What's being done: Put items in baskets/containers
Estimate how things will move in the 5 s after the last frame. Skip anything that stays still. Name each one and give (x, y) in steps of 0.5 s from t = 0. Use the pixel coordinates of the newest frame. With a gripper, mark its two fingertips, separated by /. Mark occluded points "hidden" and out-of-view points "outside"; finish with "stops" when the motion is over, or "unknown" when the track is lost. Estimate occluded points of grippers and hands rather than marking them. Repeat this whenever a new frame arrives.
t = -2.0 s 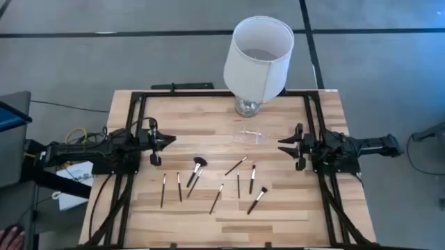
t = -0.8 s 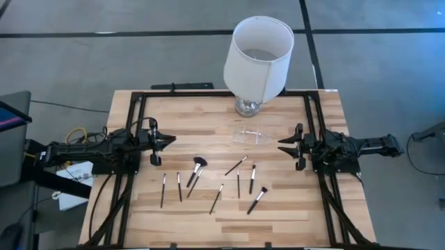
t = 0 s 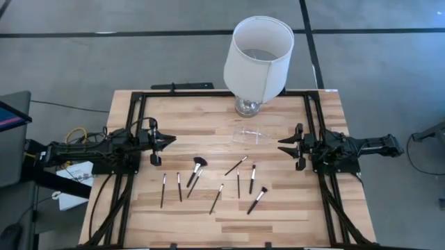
short flat makeup brush: (252, 179) (252, 179) (252, 179) (252, 179) (252, 179) (252, 179) (252, 179) (252, 179) (256, 179) (261, 170) (264, 147)
robot's left gripper: (176, 138)/(176, 139) (176, 138)/(176, 139) (176, 137)/(176, 138) (177, 123)/(179, 128) (187, 120)/(190, 127) (184, 111)/(188, 117) stops
robot's right gripper: (278, 148)/(277, 142) (277, 148)/(277, 142) (278, 147)/(278, 142) (284, 140)/(283, 135) (287, 137)/(287, 132) (264, 141)/(264, 135) (249, 161)/(254, 156) (249, 170)/(256, 168) (250, 169)/(256, 167) (254, 167)/(255, 166) (262, 119)/(262, 119)

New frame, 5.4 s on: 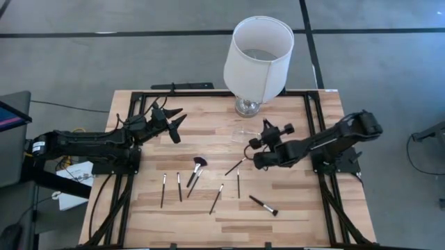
thick round makeup brush: (264, 206) (264, 206) (264, 206) hidden hidden hidden hidden hidden hidden hidden (248, 138)
robot's right gripper: (264, 120)/(265, 120) (261, 117)/(262, 117) (254, 122)/(254, 122) (252, 122)/(254, 121) (237, 148)/(240, 142) (266, 203)/(271, 194) (276, 215)/(281, 206) (273, 219)/(277, 210) (275, 213)/(278, 208) (283, 175)/(283, 174) (259, 127)/(259, 127)

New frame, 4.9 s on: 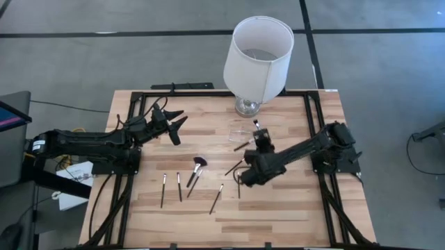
thick round makeup brush: (249, 142) (251, 128) (251, 125) (250, 125) stops
robot's left gripper: (184, 112)/(188, 117) (184, 112)/(188, 117) (184, 112)/(188, 117) (185, 113)/(188, 118) (185, 113)/(189, 118) (185, 113)/(189, 118) (194, 130)/(195, 134) (197, 150)/(198, 155) (186, 146)/(188, 150) (186, 143)/(189, 147) (186, 141)/(189, 145)
robot's right gripper: (261, 134)/(261, 134) (258, 116)/(258, 116) (253, 114)/(253, 114) (252, 111)/(252, 111) (250, 120)/(249, 119) (255, 124)/(250, 120) (257, 136)/(256, 128) (237, 157)/(237, 150) (229, 169)/(227, 162) (232, 171)/(229, 165) (237, 165)/(234, 160)

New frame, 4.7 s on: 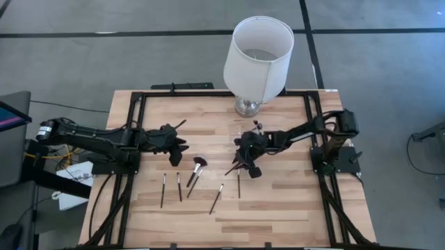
thin dark-tipped makeup brush: (236, 165) (236, 165) (235, 164) (236, 163) (235, 160) (233, 154) (231, 149) (229, 143) (225, 142) (220, 144) (217, 142)
robot's left gripper: (186, 142)/(189, 146) (186, 140)/(189, 144) (187, 139)/(189, 143) (189, 138)/(192, 143) (217, 153)/(219, 158) (225, 145)/(227, 150) (222, 139)/(224, 147) (222, 142)/(224, 147) (222, 146)/(223, 146) (220, 146)/(220, 147) (216, 141)/(216, 142)
robot's right gripper: (234, 169)/(232, 164) (238, 165)/(235, 161) (237, 167)/(235, 165) (236, 164)/(235, 164) (235, 166)/(235, 166) (235, 164)/(235, 163) (233, 165)/(233, 160) (235, 165)/(235, 161) (242, 167)/(241, 163) (238, 159)/(238, 154) (227, 151)/(228, 144)

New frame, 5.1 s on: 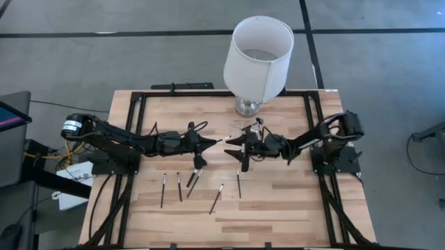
thin dark-tipped makeup brush: (216, 142) (216, 142) (218, 144) (220, 143) (238, 133) (248, 124) (248, 126) (247, 128) stops
robot's left gripper: (216, 142)/(217, 142) (217, 143)/(217, 143) (217, 145)/(217, 146) (216, 143)/(217, 147) (212, 133)/(214, 138) (211, 130)/(213, 135) (211, 131)/(213, 136) stops
robot's right gripper: (224, 150)/(225, 142) (218, 147)/(218, 140) (218, 144)/(218, 143) (218, 145)/(218, 144) (237, 131)/(238, 131) (242, 122)/(242, 122) (234, 125)/(236, 122) (232, 130)/(236, 123) (238, 166)/(245, 159) (235, 174)/(242, 169) (238, 174)/(243, 172)

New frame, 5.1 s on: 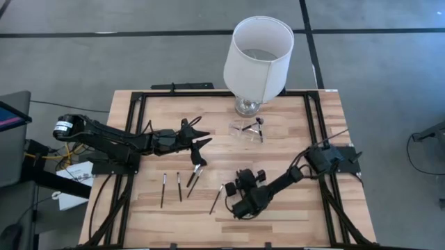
thin fine-tipped makeup brush: hidden (244, 172) (252, 152) (260, 139) (273, 134) (280, 131) (279, 135) (273, 143) (257, 146) (239, 145) (237, 145)
robot's left gripper: (210, 134)/(212, 139) (210, 134)/(212, 138) (219, 145)/(220, 149) (221, 138)/(223, 142) (220, 132)/(221, 136) (219, 126)/(220, 130) (218, 123)/(220, 127) (222, 136)/(222, 140) (235, 156)/(234, 160) (238, 159)/(237, 164) (218, 138)/(218, 143)
robot's right gripper: (239, 173)/(241, 172) (244, 170)/(245, 170) (248, 137)/(248, 137) (255, 127)/(255, 127) (269, 119)/(270, 119) (279, 123)/(279, 123) (273, 126)/(273, 126) (268, 138)/(268, 138) (255, 139)/(255, 138) (226, 139)/(226, 139) (228, 142)/(228, 142)

